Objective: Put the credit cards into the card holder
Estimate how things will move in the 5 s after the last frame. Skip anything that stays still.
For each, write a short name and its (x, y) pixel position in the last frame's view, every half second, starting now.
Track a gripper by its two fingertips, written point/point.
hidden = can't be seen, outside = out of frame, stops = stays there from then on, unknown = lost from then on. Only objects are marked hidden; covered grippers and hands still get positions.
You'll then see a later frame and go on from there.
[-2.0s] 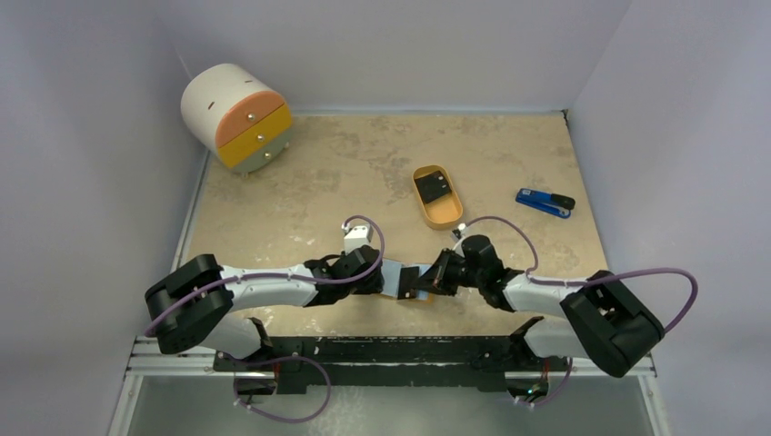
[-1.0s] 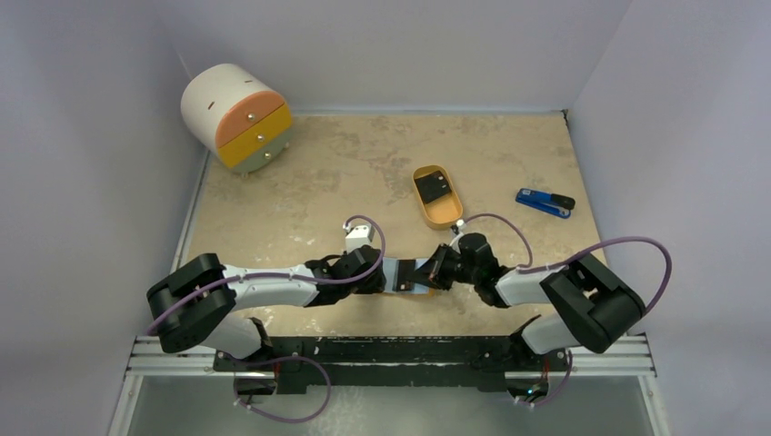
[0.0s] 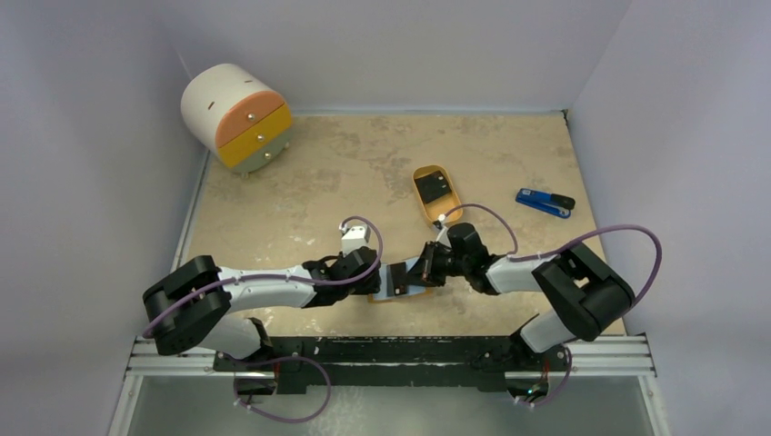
robot's left gripper: (366, 280)/(379, 280) (369, 279)/(376, 279) (365, 280)/(378, 279) (357, 280)/(371, 279) (351, 282)/(355, 281) (357, 280)/(360, 280) (363, 281)/(365, 281) (368, 281)/(370, 281) (367, 281)/(368, 281) (351, 274)/(358, 274) (351, 261)/(370, 259)
robot's right gripper: (401, 280)/(401, 280) (400, 285)/(400, 285) (395, 279)/(398, 281) (396, 278)/(402, 281) (394, 279)/(398, 281) (401, 274)/(407, 276) (398, 276)/(404, 278) (395, 279)/(398, 280) (392, 278)/(399, 279) (409, 267)/(418, 268) (445, 202)/(460, 211)

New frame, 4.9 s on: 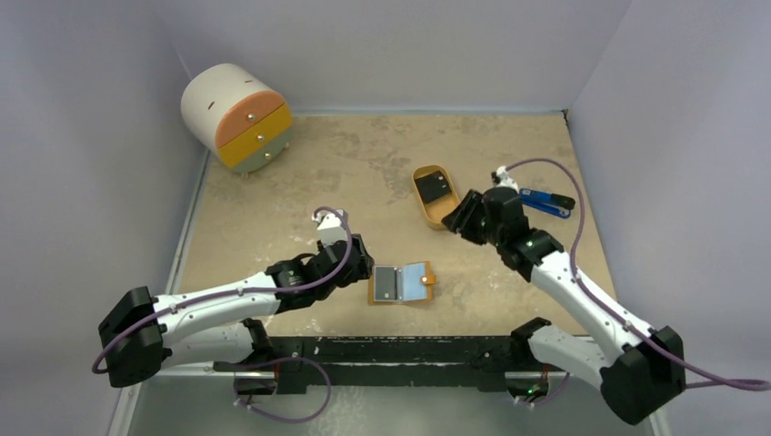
robot's right gripper: (443, 220)/(456, 225) (434, 185)/(444, 198) (428, 175)/(435, 189) (431, 176)/(440, 193) (436, 183)/(443, 197) (436, 193)/(441, 202) (436, 196)/(438, 200) (436, 194)/(437, 195) (436, 188)/(436, 188) (438, 180)/(438, 180) (442, 190)/(442, 190)

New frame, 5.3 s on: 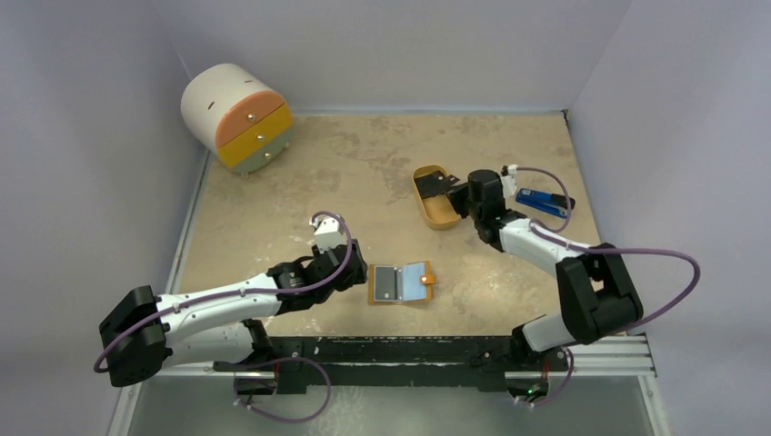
black credit card: (441, 185) (437, 181) (429, 252) (433, 280) (431, 282) (431, 282) (443, 276) (454, 275) (452, 272) (445, 272) (430, 279)
robot's left gripper: (346, 268)/(365, 266) (334, 253)/(352, 249) (340, 248)/(357, 244) (367, 265)/(381, 265) (381, 275)/(394, 276) (385, 278)/(402, 279) (396, 267)/(416, 268) (396, 279)/(418, 285) (404, 280)/(415, 283) (407, 280)/(408, 280) (404, 281)/(405, 281)
robot's right gripper: (446, 189)/(446, 189) (443, 186)/(443, 186) (440, 251)/(440, 251) (442, 279)/(442, 279) (428, 287)/(428, 287) (436, 281)/(436, 281) (448, 277)/(448, 277) (460, 276)/(460, 276) (461, 274)/(461, 274) (448, 271)/(448, 271) (437, 278)/(437, 278)

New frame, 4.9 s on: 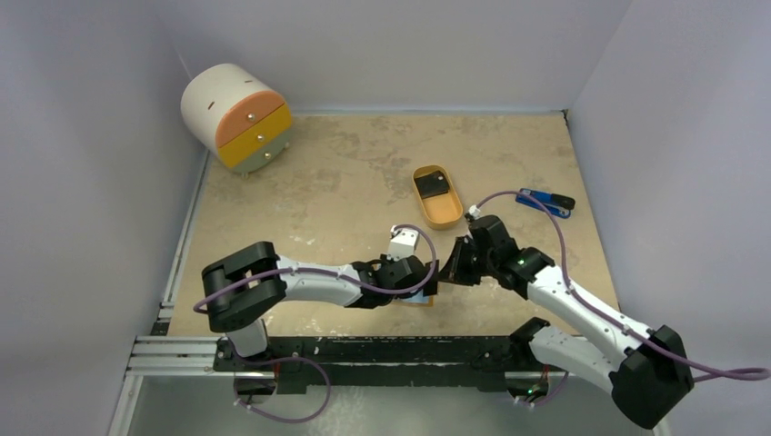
black credit card: (431, 278) (426, 284) (420, 287) (414, 288) (409, 288) (403, 286) (397, 284) stops
robot's left gripper: (404, 281)/(405, 281) (404, 281)/(405, 281) (395, 281)/(402, 283) (391, 280)/(405, 283) (389, 274)/(406, 277) (370, 269)/(388, 271) (357, 268)/(373, 269) (351, 282)/(359, 282) stops
robot's right gripper: (437, 277)/(437, 277) (432, 281)/(432, 281) (424, 282)/(424, 282) (420, 284)/(420, 284) (416, 284)/(416, 284) (409, 285)/(409, 285) (394, 282)/(394, 282) (404, 287)/(404, 287) stops

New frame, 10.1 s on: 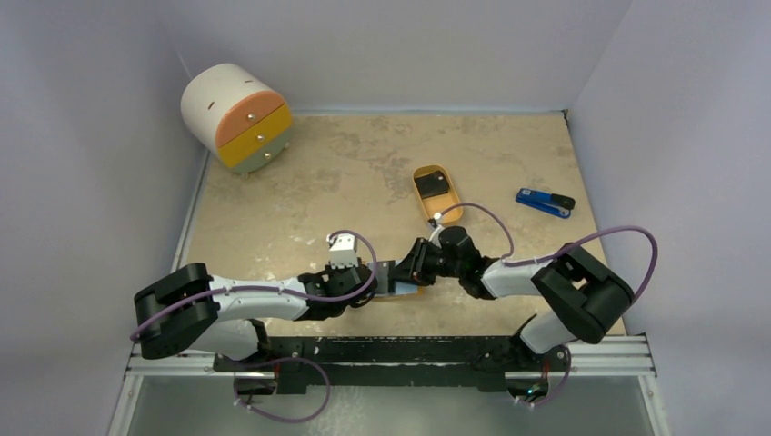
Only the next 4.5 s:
robot's left gripper: (355, 283)/(363, 282) (356, 283)/(364, 283) (355, 283)/(363, 282) (347, 279)/(362, 279) (346, 267)/(363, 266) (372, 277)/(382, 278) (367, 278)/(376, 278) (359, 269)/(376, 269) (345, 264)/(364, 262) (340, 264)/(360, 262)
robot's right gripper: (388, 274)/(393, 276) (384, 275)/(389, 277) (380, 277)/(385, 279) (386, 264)/(402, 267) (410, 262)/(424, 263) (409, 275)/(419, 276) (407, 278)/(417, 280) (429, 224)/(443, 231) (432, 190)/(442, 205) (424, 175)/(432, 193)

